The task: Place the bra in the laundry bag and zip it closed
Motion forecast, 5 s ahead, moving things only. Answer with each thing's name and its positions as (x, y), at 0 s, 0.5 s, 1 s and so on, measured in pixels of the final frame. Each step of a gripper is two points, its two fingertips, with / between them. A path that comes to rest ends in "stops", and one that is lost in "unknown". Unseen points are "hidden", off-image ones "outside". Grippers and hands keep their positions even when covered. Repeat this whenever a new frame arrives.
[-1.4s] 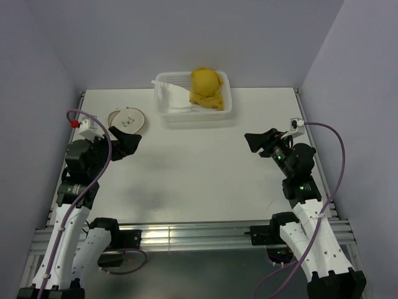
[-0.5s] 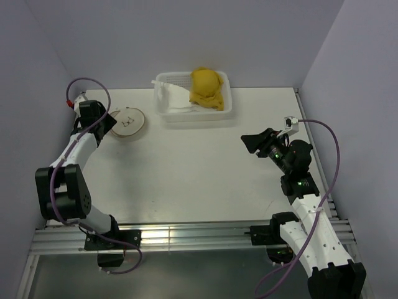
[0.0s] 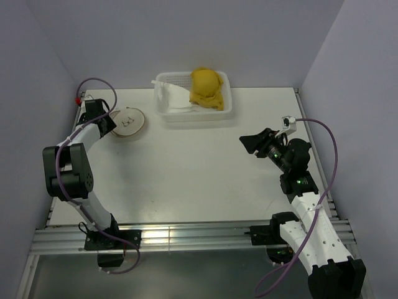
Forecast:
round white mesh laundry bag: (127, 123) (142, 139) (157, 155) (166, 166) (165, 168) (163, 169) (162, 169) (162, 168) (171, 177) (171, 182) (182, 171)
robot's left gripper: (105, 131)/(111, 126) (114, 135)/(114, 135) (154, 159)/(154, 159) (153, 182)/(156, 180) (143, 182)/(150, 177) (148, 182)/(155, 178) (149, 181)/(149, 181) (148, 176)/(148, 176) (144, 164)/(144, 164) (137, 164)/(145, 160) (151, 187)/(161, 182)
robot's right gripper: (241, 137)/(248, 138) (239, 138)/(246, 139) (208, 152)/(214, 149) (179, 166)/(183, 162) (165, 177)/(172, 170) (166, 182)/(173, 173) (170, 176)/(170, 176) (170, 167)/(170, 167) (166, 167)/(166, 167) (186, 150)/(186, 150) (202, 147)/(202, 147)

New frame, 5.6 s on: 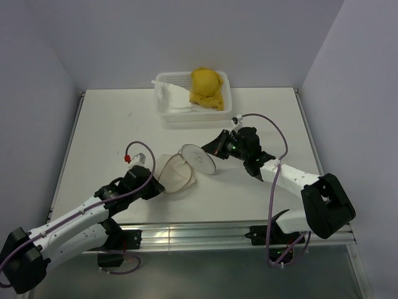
yellow bra: (206, 89) (206, 89) (206, 89) (206, 89) (206, 88) (208, 88) (224, 91) (247, 128) (250, 173) stops
robot's left gripper: (163, 188)/(163, 187) (157, 182)/(157, 182) (152, 179)/(159, 177) (131, 159)/(147, 156) (131, 156)/(148, 154) (132, 155)/(148, 153) (136, 154)/(151, 153) (155, 154)/(169, 155) (196, 168)/(210, 172) (214, 171)/(227, 176) (227, 172)/(227, 172)
robot's right gripper: (202, 148)/(202, 148) (216, 138)/(216, 138) (214, 127)/(219, 129) (194, 98)/(204, 94) (196, 107)/(204, 102) (202, 97)/(202, 97) (226, 65)/(226, 65) (259, 112)/(260, 112) (245, 149)/(260, 150) (267, 150)/(272, 151) (261, 155)/(266, 156)

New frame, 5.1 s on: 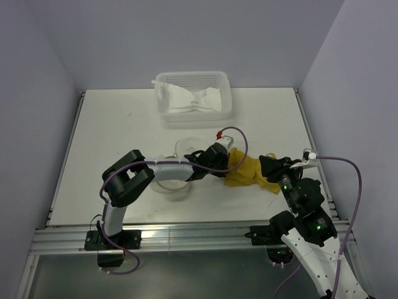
yellow bra: (251, 171) (230, 163) (212, 157) (210, 164) (212, 165) (216, 152) (219, 156) (218, 153) (211, 149) (204, 144) (195, 140)
robot's left gripper: (227, 170)/(227, 170) (228, 149)/(228, 149) (212, 143)/(212, 143) (207, 147)/(207, 147) (177, 128)/(197, 143) (175, 149)/(193, 161) (191, 158)/(205, 173) (195, 158)/(210, 172) (208, 164)/(208, 164) (197, 155)/(197, 155) (186, 138)/(186, 138)
robot's right gripper: (260, 155)/(266, 157) (237, 150)/(251, 149) (229, 147)/(244, 133) (220, 160)/(224, 142) (225, 136)/(225, 136) (231, 132)/(231, 132) (229, 127)/(229, 127) (231, 125)/(231, 125) (227, 124)/(227, 124) (225, 142)/(225, 142) (222, 149)/(227, 136)

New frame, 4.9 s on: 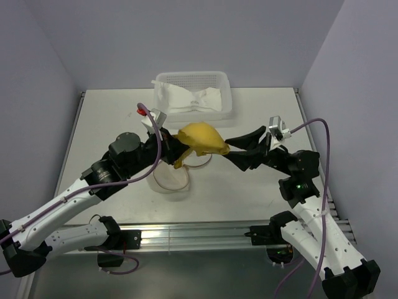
yellow bra: (199, 141) (182, 138) (187, 165) (189, 177) (191, 177) (190, 177) (193, 172) (200, 156) (193, 157) (184, 160) (176, 169)
robot's left gripper: (190, 143)/(190, 143) (184, 137)/(184, 137) (192, 166)/(192, 166) (192, 177)/(192, 177) (190, 177)/(190, 177) (192, 179)/(192, 179) (192, 176)/(192, 176) (162, 158)/(176, 171) (148, 174)/(164, 172) (153, 177)/(159, 176) (158, 165)/(158, 165)
robot's right gripper: (222, 152)/(226, 140) (220, 143)/(228, 126) (203, 157)/(206, 136) (200, 184)/(193, 160) (205, 186)/(200, 159) (194, 184)/(192, 160) (193, 185)/(192, 175) (198, 168)/(198, 166) (192, 161)/(193, 160) (179, 167)/(180, 166) (170, 176)/(170, 175)

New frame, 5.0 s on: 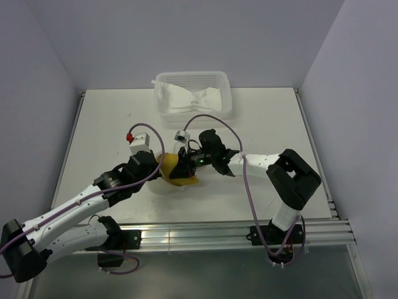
round white mesh laundry bag: (179, 168) (182, 170) (182, 170) (179, 168) (178, 167) (178, 167) (178, 167) (181, 156) (167, 154) (152, 159) (155, 171)
yellow bra: (175, 169) (178, 174) (177, 169) (175, 168) (174, 167) (174, 169) (174, 171) (175, 165) (164, 163) (150, 167) (145, 177)
robot's left gripper: (158, 165)/(158, 165) (167, 165)/(167, 165) (169, 176)/(169, 176) (166, 174)/(166, 174) (161, 174)/(161, 174) (160, 175)/(160, 175) (161, 173)/(161, 173) (158, 153)/(158, 153) (145, 153)/(145, 153) (126, 156)/(126, 156) (121, 164)/(132, 156)
robot's right gripper: (169, 177)/(170, 176) (168, 179)/(168, 178) (166, 161)/(167, 161) (165, 163)/(180, 163) (179, 156)/(196, 157) (195, 157)/(209, 165) (201, 148)/(201, 148) (214, 114)/(214, 114) (184, 143)/(184, 143) (170, 145)/(170, 145) (177, 151)/(179, 151)

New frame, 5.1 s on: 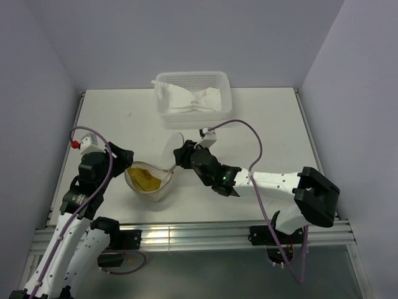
white bra: (189, 99) (189, 99) (189, 99) (189, 99) (190, 98) (192, 96) (204, 113) (221, 142) (237, 170) (242, 178) (242, 178)
robot's left gripper: (120, 159)/(131, 152) (131, 137)/(141, 132) (167, 104)/(178, 101) (180, 97)/(192, 95) (187, 106)/(190, 106) (190, 98)/(190, 98) (206, 61)/(206, 61) (245, 118)/(245, 118) (211, 148)/(222, 153) (184, 169)/(191, 170) (183, 172)/(189, 174)
robot's right gripper: (175, 150)/(184, 151) (194, 137)/(209, 139) (213, 152)/(227, 152) (209, 157)/(224, 155) (201, 166)/(215, 163) (200, 166)/(213, 162) (207, 159)/(220, 157) (252, 143)/(262, 143) (234, 166)/(243, 167) (236, 159)/(238, 159) (226, 154)/(238, 156)

